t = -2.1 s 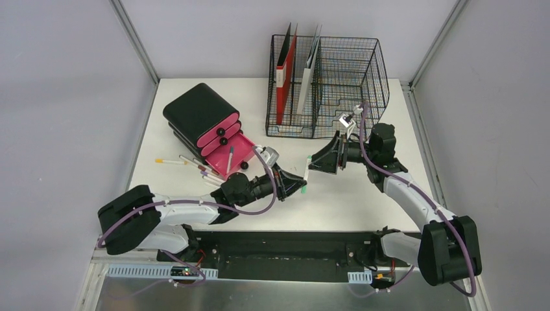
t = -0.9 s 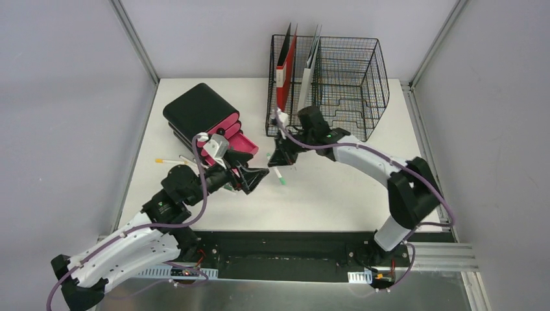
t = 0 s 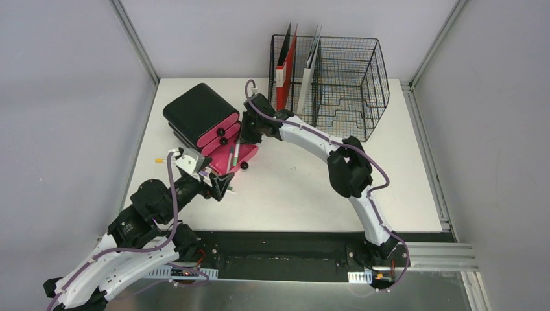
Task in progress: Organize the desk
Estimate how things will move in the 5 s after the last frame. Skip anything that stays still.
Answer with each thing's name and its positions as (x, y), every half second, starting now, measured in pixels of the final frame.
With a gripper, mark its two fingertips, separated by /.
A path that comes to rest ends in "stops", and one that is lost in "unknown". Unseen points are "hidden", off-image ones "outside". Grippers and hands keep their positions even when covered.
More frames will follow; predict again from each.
robot's left gripper: (213, 159)/(233, 172) (212, 160)/(233, 172) (220, 181)/(238, 187) (223, 191)/(234, 189) (216, 196)/(221, 193) (214, 193)/(219, 189) (217, 192)/(222, 188) stops
robot's right gripper: (236, 141)/(238, 142) (230, 143)/(239, 146) (242, 148)/(250, 146) (279, 172)/(285, 154) (302, 183)/(306, 160) (307, 183)/(310, 159) stops

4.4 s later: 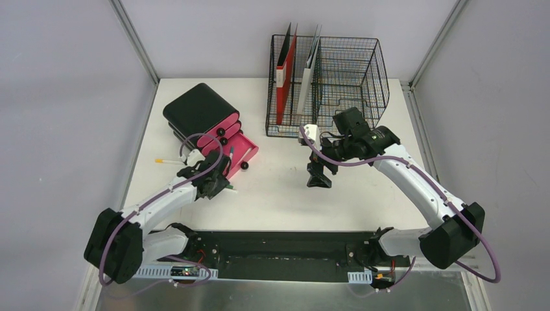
white marker with pale yellow tip: (222, 186) (221, 188) (220, 189) (221, 192) (219, 191) (245, 179) (261, 166) (275, 163) (283, 155) stops
robot's left gripper: (216, 189)/(222, 184) (219, 192)/(224, 188) (220, 193)/(223, 191) (222, 194)/(222, 194) (220, 193)/(220, 193) (246, 182)/(246, 182) (261, 169)/(261, 169) (275, 165)/(275, 165) (284, 159)/(284, 159) (286, 157)/(286, 157) (274, 153)/(283, 157)
robot's right gripper: (308, 185)/(310, 161) (308, 186)/(311, 162) (308, 186)/(311, 162) (308, 186)/(311, 162) (305, 189)/(306, 166) (299, 191)/(298, 170) (288, 187)/(289, 173) (282, 180)/(282, 167) (280, 176)/(281, 166) (280, 171)/(280, 170) (281, 172)/(281, 171)

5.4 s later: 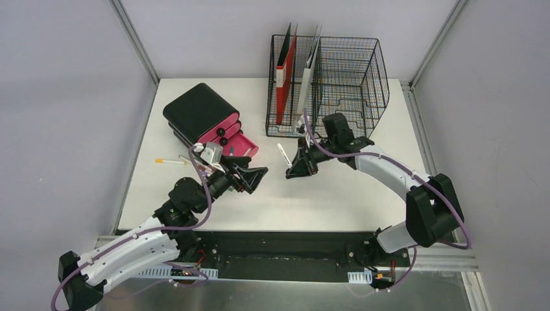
white marker with pale yellow tip: (287, 161) (291, 167) hidden hidden hidden hidden hidden (232, 152) stops
robot's left gripper: (251, 158)/(266, 167) (234, 170)/(253, 179) (216, 173)/(236, 178) (208, 176)/(229, 180) (193, 180)/(214, 177) (182, 184)/(202, 176) (182, 185)/(204, 177) (201, 182)/(223, 181) (215, 183)/(236, 184) (224, 188)/(236, 185) (215, 194)/(220, 189)
robot's right gripper: (286, 176)/(286, 175) (294, 181)/(294, 179) (285, 166)/(285, 164) (272, 161)/(271, 158) (260, 143)/(259, 142) (248, 141)/(246, 139) (254, 148)/(246, 134) (294, 167)/(292, 143) (327, 171)/(337, 149) stops

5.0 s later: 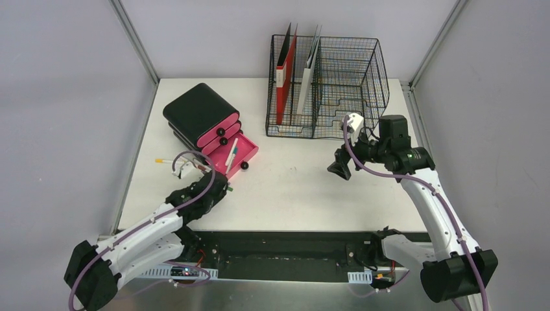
white marker with dark green cap: (217, 181) (217, 181) (217, 181) (217, 181) (217, 182) (218, 183) (226, 180) (251, 173) (277, 168) (298, 165) (301, 166)
robot's left gripper: (214, 194)/(220, 189) (214, 187)/(219, 182) (217, 186)/(222, 182) (218, 187)/(223, 183) (220, 186)/(220, 186) (218, 188)/(218, 187) (221, 183)/(222, 183) (252, 178)/(253, 178) (283, 180)/(284, 180) (297, 169)/(298, 169) (301, 170)/(301, 170)
robot's right gripper: (328, 168)/(341, 149) (329, 168)/(342, 149) (329, 168)/(342, 149) (329, 168)/(342, 149) (329, 168)/(342, 149) (329, 168)/(342, 149) (327, 169)/(338, 150) (320, 173)/(328, 156) (305, 173)/(309, 162) (299, 163)/(305, 157) (298, 163)/(299, 162)

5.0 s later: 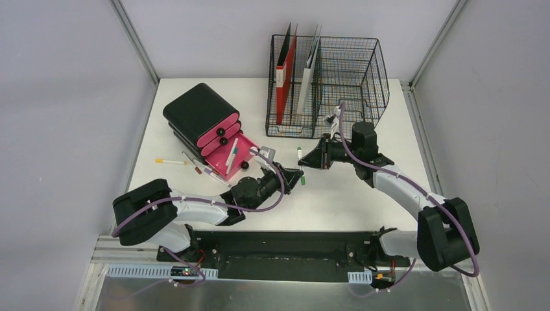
white marker with dark green cap: (302, 166) (300, 171) (301, 178) (296, 178) (266, 157) hidden hidden hidden hidden hidden (237, 162)
robot's left gripper: (301, 170)/(301, 170) (294, 170)/(303, 173) (270, 175)/(285, 183) (235, 174)/(253, 177) (209, 185)/(225, 182) (190, 194)/(203, 185) (176, 204)/(186, 191) (174, 205)/(183, 192) (177, 202)/(186, 190) (190, 193)/(203, 183) (203, 189)/(216, 181)
robot's right gripper: (298, 163)/(299, 162) (296, 167)/(296, 167) (298, 176)/(298, 176) (294, 181)/(294, 181) (263, 159)/(263, 159) (245, 151)/(245, 151) (235, 147)/(235, 147) (235, 153)/(231, 142) (243, 159)/(239, 145) (263, 174)/(260, 154) (307, 178)/(310, 158)

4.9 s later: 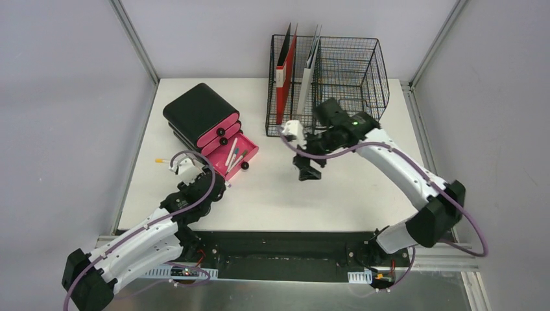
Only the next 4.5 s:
white marker with purple cap: (217, 178) (217, 178) (217, 178) (217, 178) (217, 178) (214, 181) (211, 183) (212, 174) (220, 166) (228, 158)
robot's left gripper: (202, 189)/(216, 181) (204, 189)/(212, 182) (209, 185)/(215, 180) (212, 181)/(218, 176) (213, 183)/(218, 177) (214, 182)/(216, 181) (210, 185)/(210, 184) (219, 174)/(219, 174) (232, 167)/(232, 167) (230, 157)/(230, 157)
robot's right gripper: (300, 179)/(302, 159) (323, 185)/(328, 164) stops

